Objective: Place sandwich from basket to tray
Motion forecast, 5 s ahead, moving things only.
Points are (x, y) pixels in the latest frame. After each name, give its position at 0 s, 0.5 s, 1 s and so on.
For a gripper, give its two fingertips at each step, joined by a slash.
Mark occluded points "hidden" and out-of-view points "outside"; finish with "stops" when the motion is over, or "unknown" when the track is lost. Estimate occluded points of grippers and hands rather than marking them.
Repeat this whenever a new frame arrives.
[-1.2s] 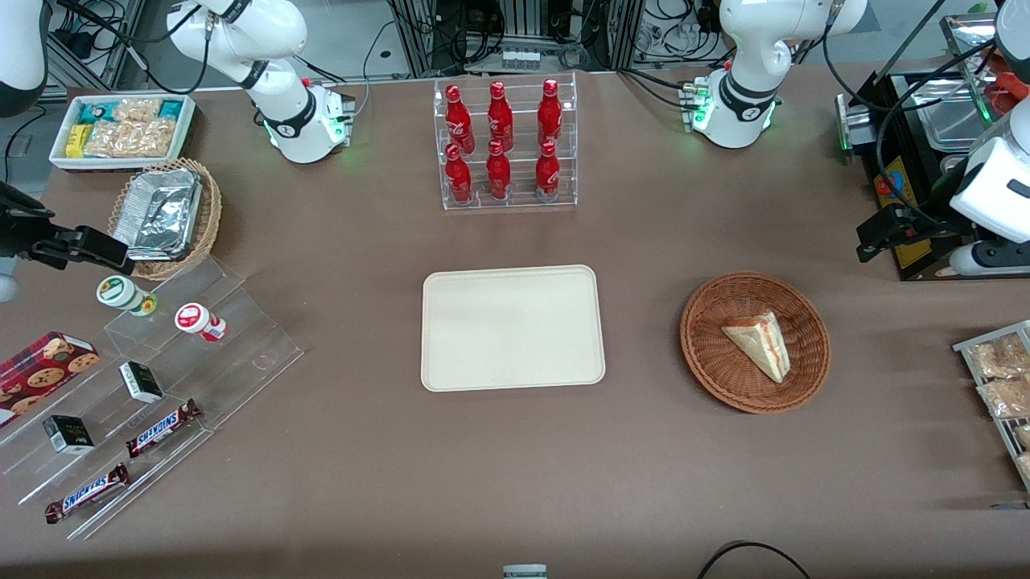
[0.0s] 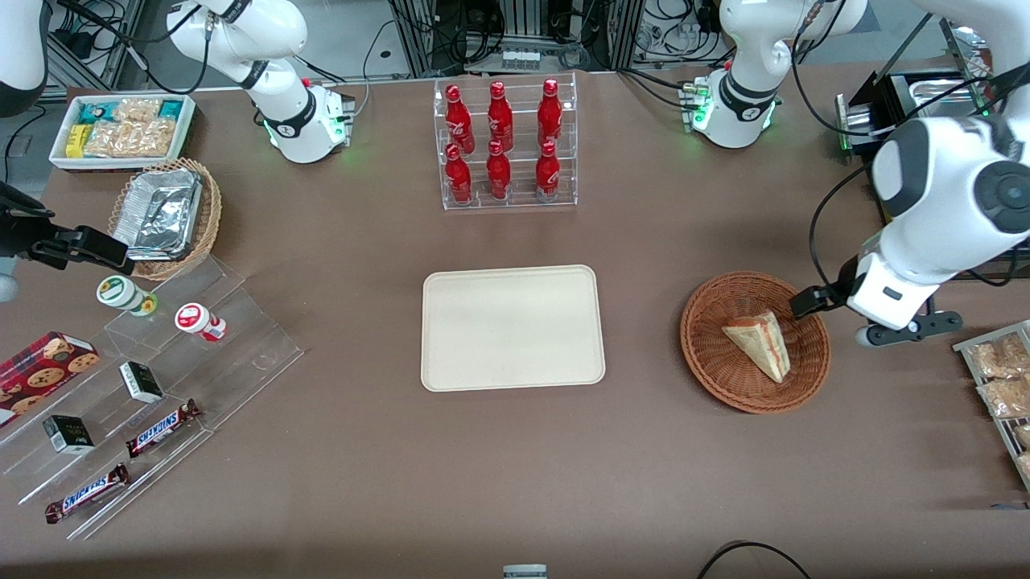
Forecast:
triangular sandwich: (761, 344) (761, 344) (761, 344) (764, 344) (771, 343) (757, 336) (661, 335) (564, 332) (514, 329) (510, 323) (508, 320)
gripper: (798, 315)/(849, 304) (765, 329)/(806, 311) (748, 332)/(786, 314) (746, 334)/(776, 319) (756, 336)/(768, 329) (756, 317)/(764, 314) (653, 301)/(662, 299) (556, 302)/(564, 302) (512, 302)/(519, 303) (509, 302)/(516, 303) (503, 300)/(516, 302)

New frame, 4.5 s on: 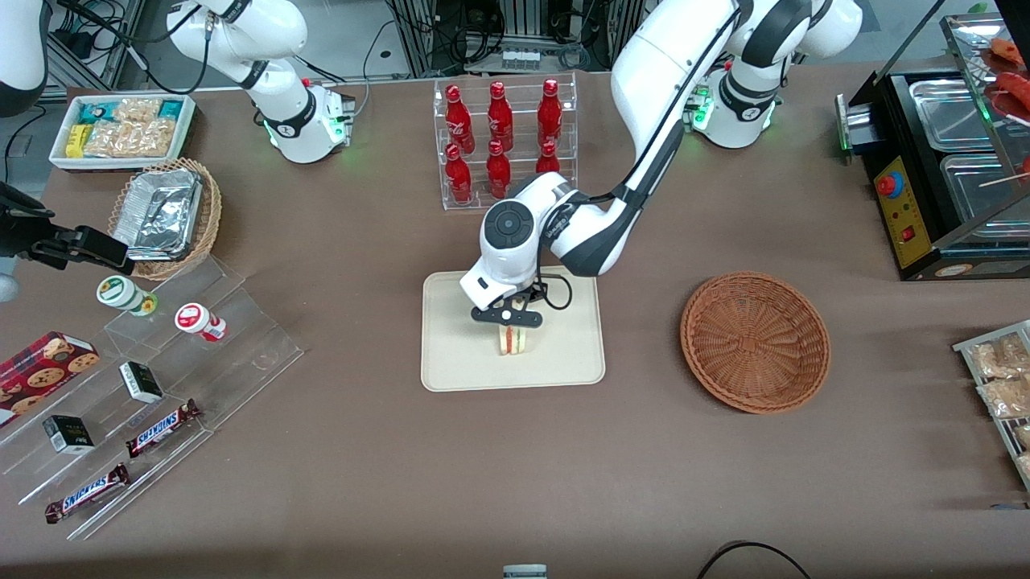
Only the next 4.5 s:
gripper: (510, 302)/(517, 302) (505, 301)/(515, 302) (486, 306)/(527, 310) (532, 296)/(586, 295) (642, 277)/(701, 266) (776, 273)/(840, 264) (858, 262)/(923, 257) (879, 252)/(946, 249) (894, 225)/(963, 222) (902, 223)/(973, 222)

